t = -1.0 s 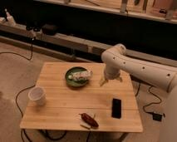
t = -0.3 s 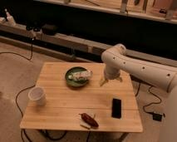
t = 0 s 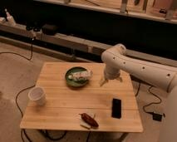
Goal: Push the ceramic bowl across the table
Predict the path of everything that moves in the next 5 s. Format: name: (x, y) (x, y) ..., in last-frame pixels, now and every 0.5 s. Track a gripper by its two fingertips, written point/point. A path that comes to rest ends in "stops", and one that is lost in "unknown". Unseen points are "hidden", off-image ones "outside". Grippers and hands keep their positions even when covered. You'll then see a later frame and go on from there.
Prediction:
robot's right gripper: (119, 84)/(102, 88) (119, 84)/(102, 88) (119, 84)/(102, 88) (119, 84)/(102, 88) (119, 84)/(102, 88) (118, 82)/(101, 86) (106, 73)/(89, 77) (96, 76)/(86, 78) (94, 76)/(85, 78) (87, 74)/(77, 76) (79, 77)/(74, 78)

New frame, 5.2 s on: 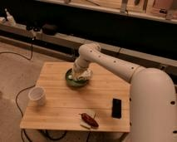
green ceramic bowl: (77, 77) (77, 77) (77, 77) (76, 76) (75, 75) (74, 77) (75, 78) (79, 80) (83, 83) (85, 87) (88, 94)
plastic bottle with white cap: (81, 76) (81, 76) (81, 76) (80, 75) (79, 75) (78, 76) (79, 77) (82, 78) (86, 82) (88, 86) (91, 92)
robot's right gripper: (76, 78)/(74, 79) (75, 82)/(74, 83) (75, 86)/(74, 87) (76, 88)/(75, 88) (78, 87)/(77, 87) (79, 84)/(79, 84) (81, 85)/(80, 85) (85, 88)/(84, 88) (89, 93)/(88, 93) (91, 98)/(90, 99) (94, 104)/(93, 105)

